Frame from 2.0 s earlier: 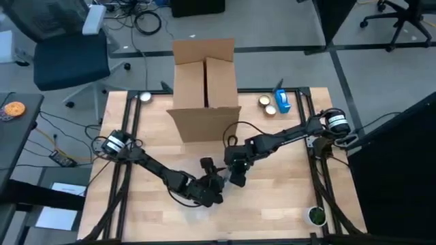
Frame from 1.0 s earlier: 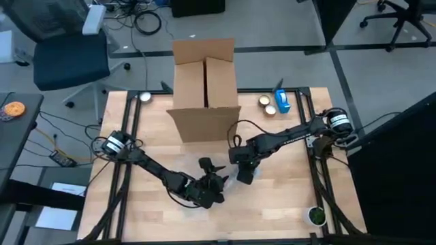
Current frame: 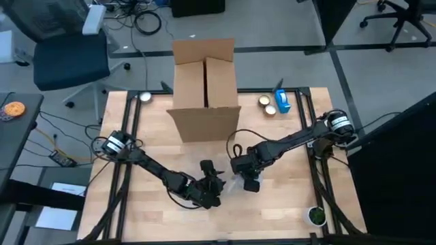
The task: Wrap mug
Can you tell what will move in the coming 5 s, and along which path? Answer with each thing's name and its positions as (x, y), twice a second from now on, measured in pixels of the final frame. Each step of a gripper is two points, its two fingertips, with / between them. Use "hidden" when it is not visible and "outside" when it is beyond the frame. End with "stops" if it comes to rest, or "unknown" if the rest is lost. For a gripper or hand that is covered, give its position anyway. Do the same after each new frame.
clear bubble wrap sheet: (211, 189) (214, 196) (217, 203) (213, 195) (211, 191) (211, 191) (210, 190) stops
left gripper: (225, 171)/(227, 182) (220, 174)/(222, 184) (216, 176)/(218, 186) (216, 170)/(219, 180) (216, 167)/(219, 178) (216, 167)/(219, 178) (216, 167)/(219, 178) (212, 171)/(215, 180) (206, 175)/(211, 184) (190, 196)/(196, 204) (175, 220)/(181, 226)
right gripper: (245, 176)/(246, 178) (244, 180)/(245, 182) (243, 184)/(245, 186) (242, 185)/(243, 188) (242, 185)/(243, 187) (242, 185)/(243, 187) (239, 187)/(240, 189) (238, 186)/(239, 188) (238, 185)/(239, 188) stops

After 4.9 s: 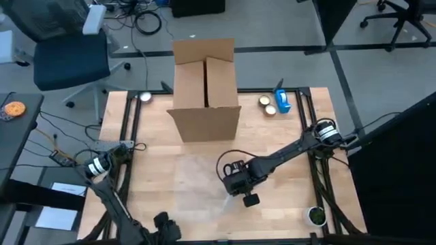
blue mug: hidden hidden (244, 182) (243, 182) (243, 182) (243, 182) (243, 182) (239, 180) (238, 175) (237, 170) (236, 165)
clear bubble wrap sheet: (208, 188) (208, 188) (209, 188) (212, 189) (215, 191) (218, 193) (222, 191) (220, 190) (221, 186) (222, 183) (223, 180)
left gripper: (172, 222)/(178, 229) (186, 210)/(191, 216) (193, 207)/(196, 215) (200, 208)/(202, 214) (207, 209)/(209, 213) (212, 210)/(213, 212) (214, 205)/(215, 206) (209, 201)/(210, 202) (211, 200)/(212, 201) (213, 199)/(213, 200) (215, 198)/(215, 199)
right gripper: (236, 184)/(236, 186) (236, 183)/(237, 185) (240, 181)/(243, 188) (241, 191)/(242, 196) (241, 200)/(241, 204) (243, 207)/(243, 209) (240, 205)/(240, 207) (237, 209)/(237, 211) (236, 203)/(236, 205) (235, 196)/(235, 199) (234, 190)/(234, 193)

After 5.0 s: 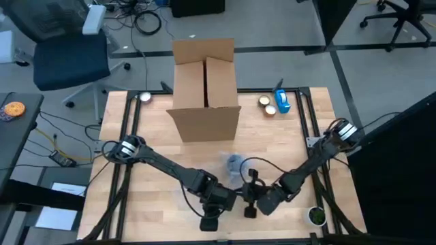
left gripper: (215, 198)/(215, 199) (216, 198)/(217, 199) (217, 197)/(218, 199) (223, 193)/(224, 194) (228, 182)/(229, 183) (230, 174)/(231, 176) (229, 170)/(229, 171) (225, 171)/(226, 174) (213, 178)/(213, 187) (197, 200)/(199, 210) (195, 200)/(199, 208)
right gripper: (234, 190)/(234, 193) (230, 191)/(230, 193) (231, 190)/(231, 192) (233, 190)/(233, 192) (245, 198)/(245, 202) (251, 193)/(250, 200) (249, 177)/(245, 188) (241, 168)/(239, 175) (236, 169)/(236, 172) stops

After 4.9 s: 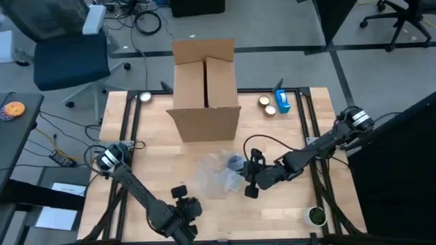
clear bubble wrap sheet: (221, 173) (221, 173) (222, 172) (225, 171) (230, 170) (231, 168) (230, 165) (232, 163) stops
left gripper: (193, 203)/(198, 212) (202, 187)/(206, 194) (206, 184)/(207, 186) (206, 172)/(208, 174) (221, 164)/(222, 166) (231, 162)/(232, 163) (231, 163)/(231, 165) (234, 160)/(235, 161) (240, 154)/(240, 156) (239, 147)/(240, 148) (236, 148)/(236, 149)
right gripper: (236, 170)/(236, 172) (236, 171)/(236, 173) (238, 173)/(238, 176) (238, 174)/(238, 177) (237, 176)/(237, 179) (234, 169)/(234, 172) (231, 161)/(231, 164) (232, 159)/(232, 162) (240, 153)/(240, 158) (241, 158)/(240, 167) (230, 155)/(230, 163)

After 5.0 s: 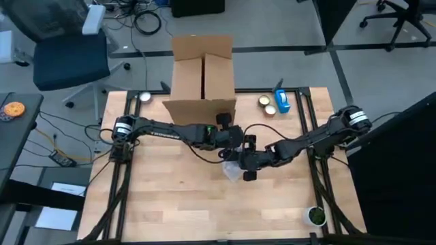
blue mug: (234, 157) (236, 158) (237, 157) (238, 157) (240, 156) (241, 155) (242, 155) (242, 154) (244, 152) (246, 150) (249, 151)
clear bubble wrap sheet: (234, 163) (236, 164) (236, 163) (237, 162) (239, 161) (240, 161) (241, 161) (242, 160) (243, 158) (247, 156) (250, 156)
left gripper: (236, 148)/(236, 149) (237, 151)/(238, 152) (239, 153)/(240, 155) (242, 154)/(243, 155) (244, 154)/(245, 155) (246, 154)/(247, 156) (248, 155)/(248, 157) (248, 156)/(248, 158) (250, 154)/(250, 155) stops
right gripper: (230, 155)/(230, 163) (240, 160)/(239, 166) (240, 154)/(240, 161) (241, 149)/(241, 155) (243, 148)/(243, 155) (245, 149)/(245, 156) (246, 149)/(246, 156) (246, 149)/(247, 155) (249, 144)/(250, 151) stops

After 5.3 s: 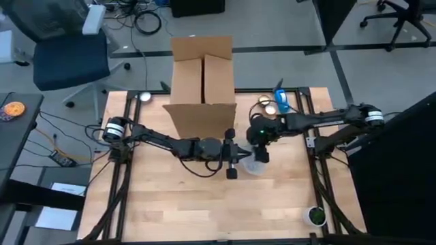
left gripper: (252, 152)/(252, 154) (253, 153)/(253, 154) (252, 153)/(252, 154) (253, 152)/(253, 154) (253, 153)/(253, 154) (253, 153)/(253, 154) (253, 152)/(253, 154) (253, 152)/(253, 154) (254, 149)/(254, 150) (256, 142)/(256, 144) (258, 140)/(258, 144)

